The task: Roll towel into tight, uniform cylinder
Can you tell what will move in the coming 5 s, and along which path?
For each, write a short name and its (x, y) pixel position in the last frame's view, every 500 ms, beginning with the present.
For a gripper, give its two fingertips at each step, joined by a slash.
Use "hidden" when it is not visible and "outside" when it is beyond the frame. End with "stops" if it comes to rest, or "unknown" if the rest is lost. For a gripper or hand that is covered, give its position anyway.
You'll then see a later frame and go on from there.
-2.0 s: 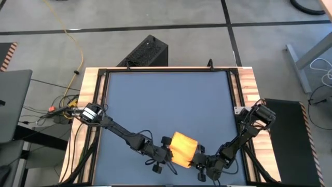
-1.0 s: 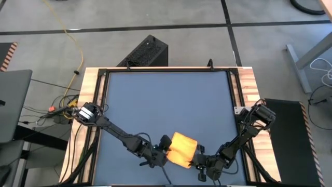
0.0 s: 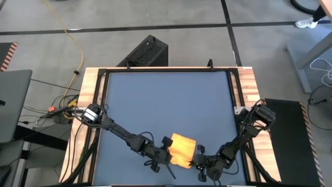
orange towel: (181, 151) (178, 153) (175, 155) (172, 156) (171, 156) (171, 156) stops
robot's left gripper: (172, 157)/(172, 157) (170, 163)/(170, 163) (165, 167)/(165, 167) (160, 165)/(159, 167) (173, 164)/(172, 165) (171, 166)/(169, 171) (174, 161)/(171, 170) (170, 162)/(168, 171) (169, 163)/(169, 168) (168, 166)/(168, 167) (167, 170)/(166, 170)
robot's right gripper: (189, 164)/(189, 164) (190, 163)/(190, 162) (188, 161)/(188, 161) (185, 164)/(186, 163) (182, 163)/(182, 163) (182, 162)/(182, 162) (181, 162)/(181, 162) (181, 162)/(181, 161) (181, 163)/(181, 161) (181, 163)/(181, 161) (185, 159)/(185, 153)

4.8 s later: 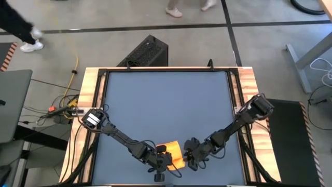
robot's left gripper: (168, 168)/(168, 169) (166, 172)/(166, 172) (166, 173)/(166, 174) (166, 174)/(166, 174) (163, 173)/(162, 176) (157, 167)/(157, 170) (150, 164)/(150, 166) (161, 165)/(161, 168) (167, 165)/(167, 165) (166, 162)/(166, 162) (165, 163)/(165, 163)
robot's right gripper: (182, 161)/(183, 156) (187, 174)/(184, 167) (183, 173)/(180, 169) (181, 169)/(178, 164) (179, 169)/(178, 168) (177, 167)/(177, 166) (179, 166)/(179, 166) (179, 166)/(179, 165) (178, 166)/(178, 165) (177, 166)/(177, 164) (182, 163)/(181, 157)

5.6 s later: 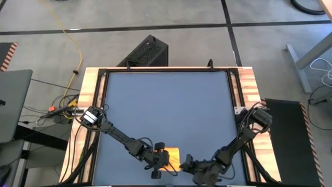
orange towel: (167, 159) (167, 159) (166, 159) (164, 159) (163, 158) (162, 158) (161, 157) (161, 155) (161, 153) (159, 154) (158, 155)
robot's left gripper: (166, 163)/(166, 163) (165, 164)/(165, 164) (165, 165)/(165, 165) (161, 165)/(161, 165) (160, 164)/(160, 164) (158, 166)/(158, 166) (158, 166)/(158, 166) (157, 156)/(157, 156) (163, 148)/(163, 148) (162, 153)/(162, 153) (160, 156)/(160, 156)
robot's right gripper: (182, 170)/(179, 167) (178, 170)/(175, 167) (177, 166)/(176, 165) (176, 166)/(176, 166) (178, 159)/(178, 158) (173, 151)/(173, 150) (172, 145)/(172, 145) (172, 140)/(172, 140) (171, 142)/(171, 142) (173, 141)/(173, 138) (175, 154)/(173, 150)

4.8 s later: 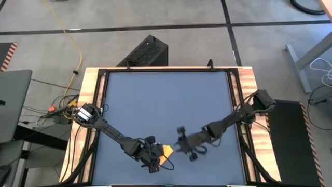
robot's right gripper: (175, 147)/(173, 142) (173, 153)/(170, 149) (171, 151)/(168, 148) (169, 153)/(168, 151) (168, 154)/(168, 154) (165, 147)/(165, 147) (163, 147)/(163, 147) stops

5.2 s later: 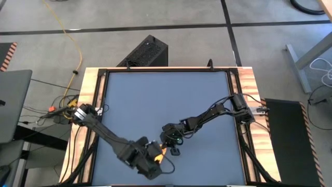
orange towel: (158, 159) (158, 159) (158, 159) (156, 157) (143, 153) (131, 149) (122, 149) (117, 149) (120, 148) (122, 147) (125, 147)
robot's left gripper: (157, 151)/(161, 158) (155, 154)/(159, 161) (157, 149)/(163, 157) (154, 152)/(158, 158) (153, 151)/(154, 152) (133, 143)/(133, 144) (114, 144)/(115, 144) (117, 146)/(118, 147) (118, 144)/(123, 146) (118, 143)/(125, 146) (121, 142)/(128, 146)
robot's right gripper: (163, 145)/(163, 145) (163, 145)/(162, 145) (162, 145)/(162, 145) (162, 146)/(162, 145) (169, 141)/(168, 137) (175, 144)/(174, 140) stops

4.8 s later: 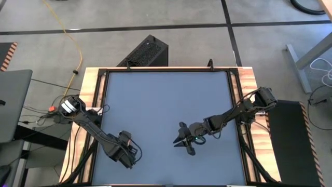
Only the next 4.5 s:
robot's left gripper: (119, 142)/(126, 146) (124, 142)/(130, 146) (127, 144)/(133, 148) (128, 146)/(134, 151) (126, 144)/(132, 149) (128, 143)/(134, 149) (122, 147)/(128, 152) (122, 144)/(127, 150) (145, 118)/(149, 123) (163, 108)/(163, 108)
robot's right gripper: (174, 146)/(173, 142) (174, 147)/(173, 143) (158, 145)/(157, 143) (139, 146)/(139, 146) (135, 142)/(135, 142) (135, 139)/(135, 139) (135, 138)/(135, 138) (144, 136)/(144, 135) (168, 127)/(168, 126) (180, 112)/(181, 112)

